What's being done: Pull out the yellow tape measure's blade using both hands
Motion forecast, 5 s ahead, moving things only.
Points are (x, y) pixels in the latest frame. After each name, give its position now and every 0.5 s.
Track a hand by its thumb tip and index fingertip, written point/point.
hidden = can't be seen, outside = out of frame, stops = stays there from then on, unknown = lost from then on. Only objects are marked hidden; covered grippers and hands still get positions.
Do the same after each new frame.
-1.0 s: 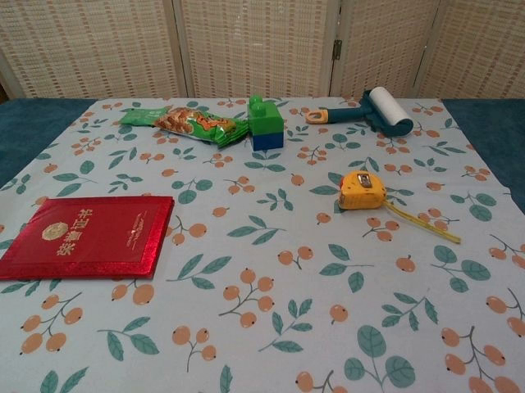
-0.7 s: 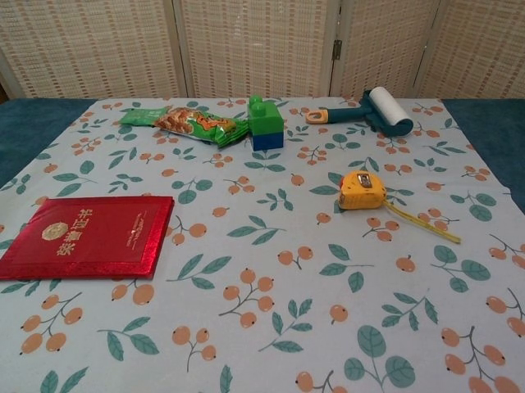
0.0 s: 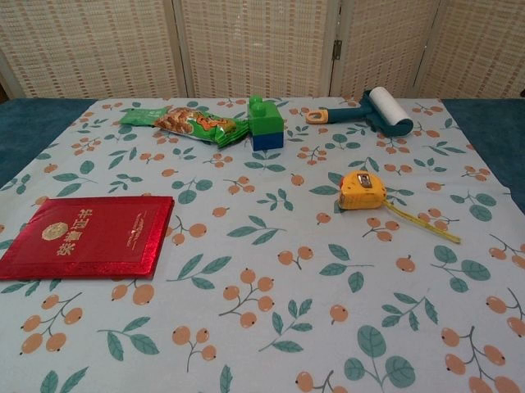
yellow tape measure: (363, 191) (363, 191) (363, 191) (363, 191) (362, 191) (347, 161) (301, 138) (263, 121) (243, 123) (231, 128) (226, 134)
left robot hand: outside outside outside outside outside (0, 138)/(7, 77) (100, 127)/(119, 65) (179, 120)/(193, 31) (203, 122)/(213, 36) (217, 125)/(223, 42) (220, 128)/(224, 46)
right robot hand: outside (432, 184)/(393, 130) (381, 201)/(345, 156) (375, 205)/(342, 168) (367, 205)/(340, 179) (350, 176)/(329, 145) (303, 154)/(289, 116) (262, 138)/(254, 97) (241, 140)/(235, 97) (228, 145)/(222, 102) (222, 151)/(216, 108)

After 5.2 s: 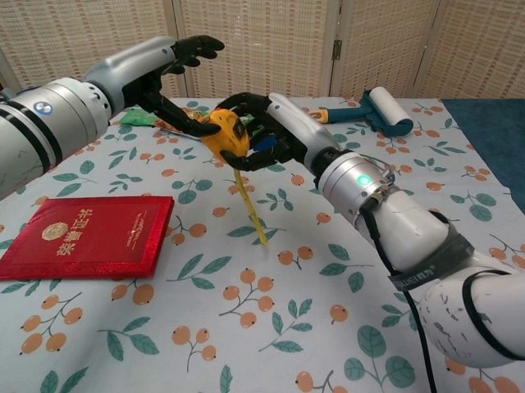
yellow tape measure: (225, 136) (228, 139) (233, 140) (237, 139) (238, 138) (240, 135) (241, 133) (241, 132) (262, 135) (288, 138) (344, 147)
left robot hand: (221, 129)/(224, 47) (217, 128)/(221, 53) (213, 126)/(217, 69) (212, 123)/(214, 89) (212, 120)/(212, 99) (212, 116)/(211, 102) (212, 113)/(213, 105) (212, 110)/(215, 104) (186, 93)/(187, 87) (153, 72)/(153, 66) (96, 60)/(98, 53)
right robot hand: (221, 153)/(214, 111) (225, 155)/(219, 113) (232, 156)/(225, 115) (235, 156)/(229, 115) (236, 154)/(231, 115) (238, 150)/(233, 112) (239, 147)/(235, 111) (239, 147)/(235, 110) (261, 149)/(255, 112) (290, 153)/(280, 115) (346, 162)/(333, 122)

